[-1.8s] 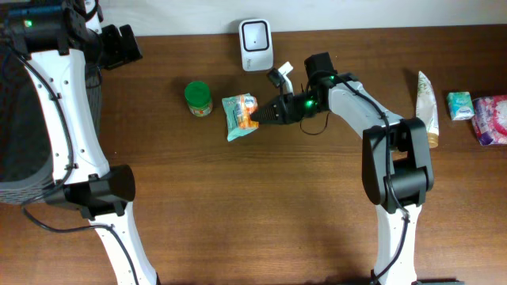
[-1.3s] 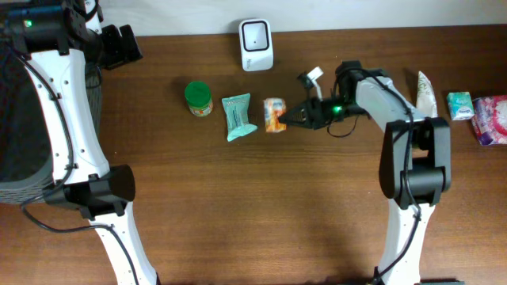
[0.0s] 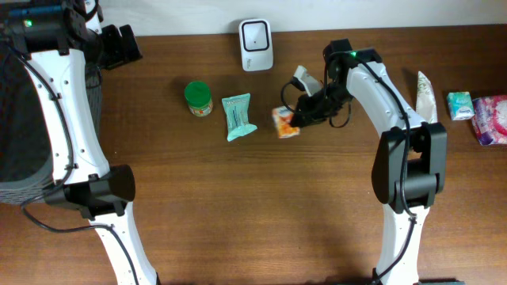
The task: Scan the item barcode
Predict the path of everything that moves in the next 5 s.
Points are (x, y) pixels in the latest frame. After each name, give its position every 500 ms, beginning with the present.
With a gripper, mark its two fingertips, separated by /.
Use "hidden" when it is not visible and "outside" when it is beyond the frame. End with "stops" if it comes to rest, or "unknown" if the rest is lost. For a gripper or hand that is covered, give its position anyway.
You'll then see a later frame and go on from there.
orange tissue pack: (285, 122) hidden hidden hidden hidden (379, 119) (379, 120) (379, 120) (416, 120) (452, 120) (452, 120)
robot's right gripper: (293, 124)/(293, 124) (284, 42)/(284, 42) (262, 35)/(262, 35) (276, 31)/(276, 31) (374, 34)/(374, 34) (448, 88)/(448, 88) (361, 105)/(371, 103) (372, 121)/(373, 121) (446, 73)/(446, 73) (412, 75)/(437, 79) (258, 97)/(285, 96)

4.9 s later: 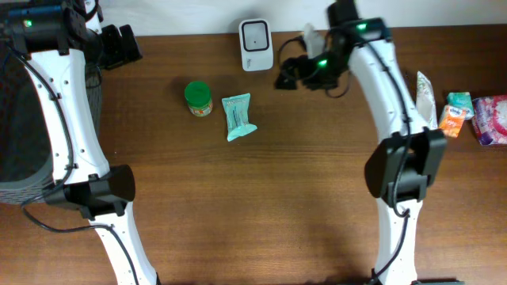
mint green wipes packet: (238, 116) (238, 117) (267, 119) (295, 122) (311, 126) (318, 131) (324, 135) (324, 135) (265, 109) (253, 123) (261, 125)
robot's right gripper: (273, 87)/(300, 86) (228, 119)/(256, 122) (240, 125)/(241, 125) (300, 122)/(301, 122) (287, 112)/(307, 112) (301, 122)/(318, 123) (313, 123)/(334, 122) (325, 135)/(331, 135) (258, 109)/(260, 109) (263, 122)/(274, 127) (268, 121)/(268, 121)

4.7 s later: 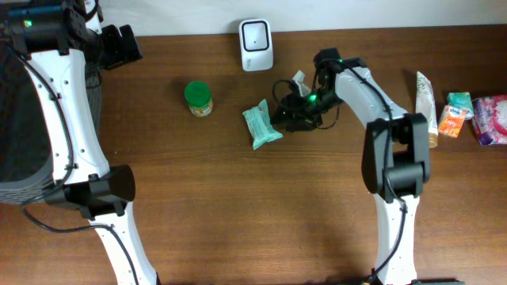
mint green wipes packet: (261, 124) (261, 125) (266, 128) (263, 110) (227, 79) (268, 101) (268, 120) (268, 134) (264, 125) (255, 94) (264, 82)
robot's right gripper: (272, 123)/(284, 129) (263, 122)/(263, 122) (268, 134)/(292, 133) (274, 136)/(275, 136) (241, 88)/(241, 87) (280, 111)/(280, 110) (275, 122)/(304, 125) (273, 136)/(288, 146) (273, 126)/(274, 126) (265, 94)/(266, 93) (267, 87)/(267, 87)

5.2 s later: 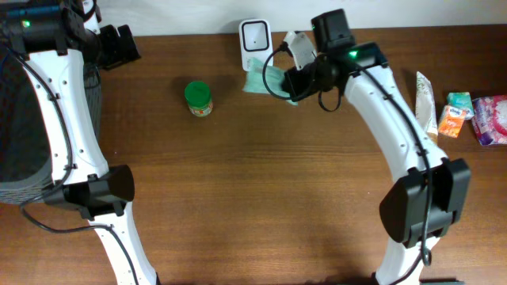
mint green wipes packet: (269, 81) hidden (303, 113) (302, 113) (298, 114) (311, 124) (305, 131) (276, 135) (265, 136) (259, 106) (254, 47)
robot's right gripper: (290, 86)/(290, 86) (312, 120)/(322, 117) (273, 111)/(299, 103) (298, 107)/(324, 113) (295, 116)/(307, 122) (330, 115)/(330, 115) (283, 137)/(301, 132) (288, 124)/(306, 122) (275, 121)/(291, 122) (263, 136)/(264, 137) (256, 35)/(256, 35)

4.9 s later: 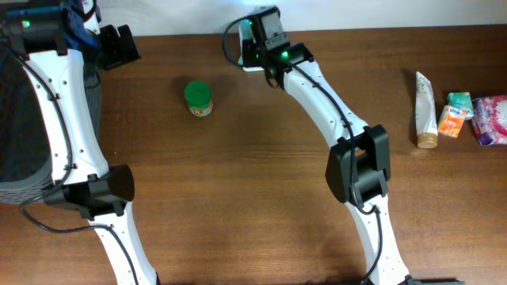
mint green wipes packet: (250, 45) (271, 54) (448, 119) (457, 156) (459, 162) stops
jar with green lid: (199, 98) (199, 98) (199, 98) (199, 98) (199, 98) (199, 98) (199, 98) (212, 101) (244, 107) (276, 113) (282, 114)
robot's left gripper: (96, 70)/(137, 53) (96, 70)/(137, 53) (96, 70)/(137, 53) (96, 70)/(137, 53) (96, 70)/(137, 53) (120, 66)/(156, 47) (180, 77)/(218, 78) (176, 86)/(211, 86) (191, 100)/(212, 100) (263, 108)/(286, 107) (247, 78)/(285, 72)
robot's right gripper: (254, 46)/(254, 46) (275, 54)/(275, 54) (447, 101)/(456, 106) (362, 72)/(385, 82) (339, 79)/(372, 85) stops

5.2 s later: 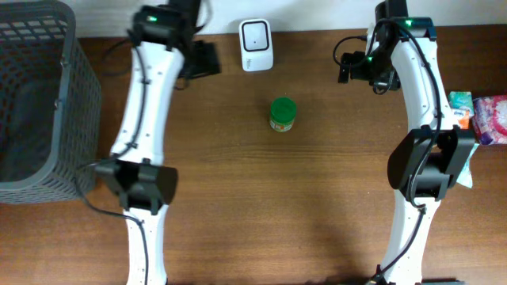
jar with green lid: (282, 114) (282, 114) (282, 114) (282, 114) (284, 116) (276, 97) (268, 79) (262, 67) (268, 76) hidden hidden
robot's left gripper: (169, 81)/(209, 71) (138, 103)/(175, 91) stops
robot's right gripper: (339, 79)/(374, 85) (312, 79)/(339, 92) (264, 94)/(295, 113) (268, 109)/(296, 127) (272, 113)/(291, 125) (261, 91)/(279, 105) (270, 53)/(274, 75) (263, 53)/(266, 75) (262, 67)/(274, 83) (251, 18)/(273, 22) (254, 19)/(275, 22)

